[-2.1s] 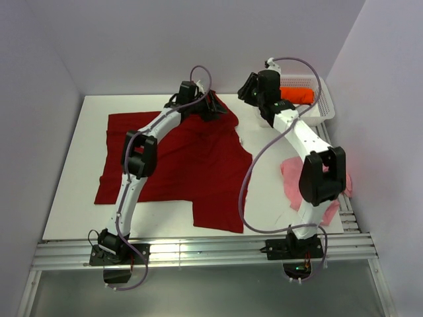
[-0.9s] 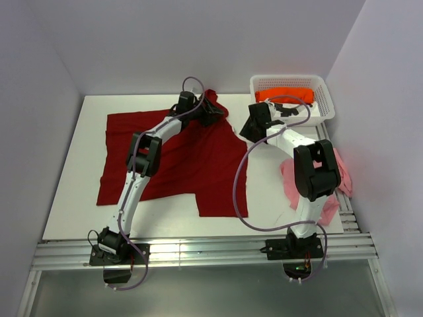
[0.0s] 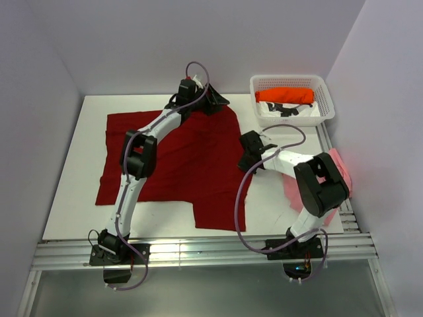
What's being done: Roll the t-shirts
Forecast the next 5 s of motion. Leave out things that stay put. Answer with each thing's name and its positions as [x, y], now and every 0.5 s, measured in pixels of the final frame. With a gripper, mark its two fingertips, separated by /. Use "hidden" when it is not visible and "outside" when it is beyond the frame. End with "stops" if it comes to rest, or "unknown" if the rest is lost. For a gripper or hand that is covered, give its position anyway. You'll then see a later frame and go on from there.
robot's left gripper: [223, 109]/[229, 103] [235, 127]/[241, 121] [225, 129]/[231, 123] [225, 128]/[232, 124] [225, 131]/[232, 127] [222, 136]/[235, 129] [227, 134]/[239, 129] [225, 136]/[236, 132] [227, 136]/[237, 133] [233, 137]/[236, 136] [234, 137]/[234, 137]
robot's right gripper: [241, 169]/[241, 169] [243, 172]/[243, 172] [247, 141]/[249, 143] [241, 138]/[245, 142] [239, 136]/[242, 139] [240, 136]/[244, 140] [252, 124]/[256, 128] [262, 120]/[265, 124] [264, 119]/[267, 123] [267, 121]/[269, 125] [259, 125]/[262, 128]

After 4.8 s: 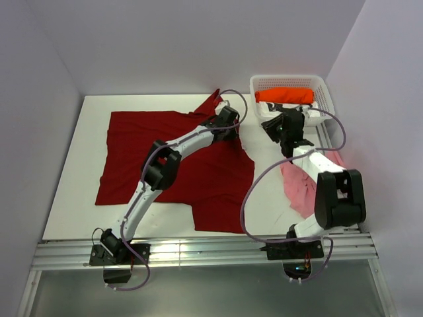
robot's left gripper: [235, 136]/[235, 136] [233, 137]/[233, 137] [238, 131]/[245, 127] [233, 130]/[242, 126] [219, 129]/[228, 125] [211, 128]/[220, 124] [209, 128]/[218, 124] [206, 126]/[216, 123] [197, 125]/[206, 121] stops
robot's right gripper: [263, 123]/[266, 127] [257, 128]/[259, 131] [256, 129]/[258, 132] [254, 129]/[257, 131] [245, 135]/[247, 137] [241, 137]/[241, 137] [245, 136]/[246, 137] [239, 131]/[241, 132] [238, 140]/[238, 140] [224, 145]/[224, 145] [236, 140]/[236, 140]

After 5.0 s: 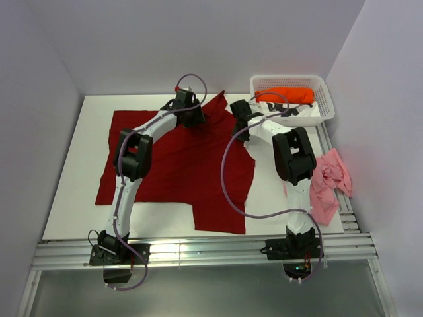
robot's left gripper: [196, 125]/[206, 121] [199, 114]/[210, 111] [197, 115]/[206, 110] [173, 119]/[189, 110] [127, 169]/[143, 154] [111, 181]/[121, 162] [109, 184]/[118, 165] [108, 190]/[116, 171] [107, 195]/[114, 178] [110, 199]/[113, 187] [108, 203]/[110, 191]
robot's right gripper: [238, 139]/[238, 139] [239, 137]/[241, 138] [238, 134]/[239, 134] [236, 142]/[243, 144] [238, 200]/[247, 201] [243, 228]/[251, 229] [238, 230]/[245, 232] [241, 219]/[241, 219] [238, 195]/[238, 195] [235, 191]/[235, 191] [235, 190]/[235, 190]

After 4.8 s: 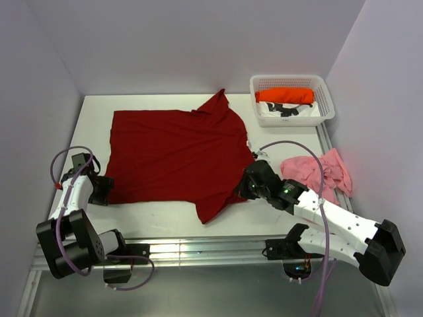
dark red t-shirt: [184, 158] [184, 158] [184, 158] [183, 157] [182, 155] [181, 152] [181, 149] [180, 147] stops
robot's left gripper: [109, 201]/[112, 189] [107, 201]/[108, 196] [108, 194]/[108, 194] [111, 199]/[111, 199] [107, 198]/[107, 198] [102, 197]/[102, 197] [99, 191]/[99, 191] [100, 186]/[100, 186] [103, 189]/[103, 189] [106, 182]/[106, 182] [104, 175]/[104, 175]
robot's right gripper: [235, 190]/[235, 190] [235, 190]/[235, 190] [239, 190]/[239, 190] [245, 193]/[245, 193] [241, 172]/[241, 172] [245, 163]/[245, 163] [246, 154]/[246, 154] [250, 150]/[250, 150] [250, 142]/[250, 142] [249, 140]/[249, 140] [250, 138]/[250, 138]

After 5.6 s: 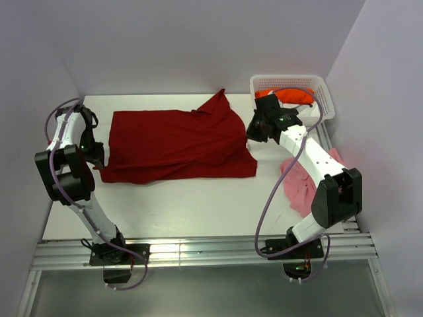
dark red t-shirt: [182, 144] [182, 144] [182, 146] [182, 149] [184, 155] [185, 157] [185, 157] [183, 153] [183, 150] stops
robot's left gripper: [102, 168]/[102, 168] [106, 166]/[106, 166] [105, 167]/[105, 167] [106, 185]/[106, 185] [100, 184]/[100, 184] [103, 192]/[103, 192] [104, 194]/[104, 194] [103, 188]/[103, 188] [102, 180]/[102, 180] [102, 175]/[102, 175] [103, 174]/[103, 174]
robot's right gripper: [248, 136]/[248, 136] [251, 135]/[251, 135] [255, 143]/[255, 143] [259, 169]/[259, 169] [256, 199]/[256, 199] [262, 214]/[262, 214] [263, 204]/[263, 204] [258, 177]/[258, 177] [257, 161]/[257, 161] [252, 155]/[252, 155] [249, 144]/[249, 144]

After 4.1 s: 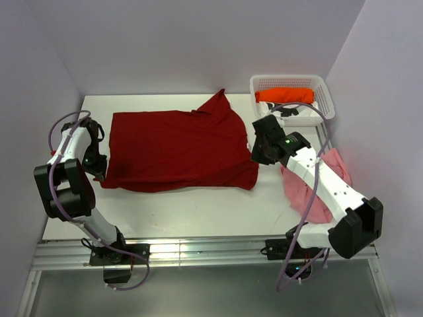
robot's left gripper: [103, 180]/[103, 180] [102, 175]/[102, 175] [103, 173]/[103, 173] [104, 174]/[104, 174] [107, 169]/[107, 169] [109, 169]/[109, 169] [104, 173]/[112, 161] [101, 167]/[112, 150] [102, 163]/[114, 143] [106, 167]/[119, 148] [109, 171]/[121, 152]
robot's right gripper: [255, 160]/[255, 160] [252, 153]/[252, 153] [248, 143]/[248, 143] [246, 141]/[246, 141] [245, 138]/[245, 138] [240, 132]/[247, 133] [243, 152]/[252, 155] [246, 165]/[259, 170] [247, 173]/[258, 178] [250, 170]/[258, 176] [249, 170]/[253, 173]

